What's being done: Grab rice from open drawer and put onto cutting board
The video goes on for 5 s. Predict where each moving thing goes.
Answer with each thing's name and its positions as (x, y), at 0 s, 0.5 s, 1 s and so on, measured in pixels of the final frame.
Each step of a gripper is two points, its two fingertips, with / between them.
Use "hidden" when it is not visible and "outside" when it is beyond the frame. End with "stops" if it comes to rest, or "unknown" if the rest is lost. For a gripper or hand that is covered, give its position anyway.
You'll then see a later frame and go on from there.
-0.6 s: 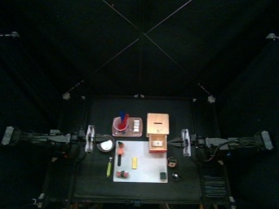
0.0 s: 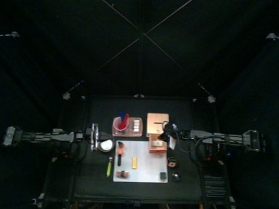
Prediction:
white rice piece: (157, 144) (157, 144) (157, 144) (157, 144) (157, 144) hidden hidden (156, 141) hidden hidden (142, 164)
robot's left gripper: (112, 137)/(112, 137) (112, 135)/(112, 135) (113, 134)/(113, 134) (113, 134)/(113, 134) (113, 133)/(113, 133) (113, 133)/(113, 133) (113, 133)/(113, 133) (113, 132)/(113, 132) stops
robot's right gripper: (158, 138)/(158, 138) (159, 141)/(159, 141) (158, 144)/(159, 138) (157, 148)/(157, 142) (156, 149)/(157, 141) (156, 149)/(156, 140) (155, 148)/(155, 141) (159, 143)/(159, 135) (159, 151)/(162, 144) (151, 160)/(158, 158) (144, 165)/(151, 165)

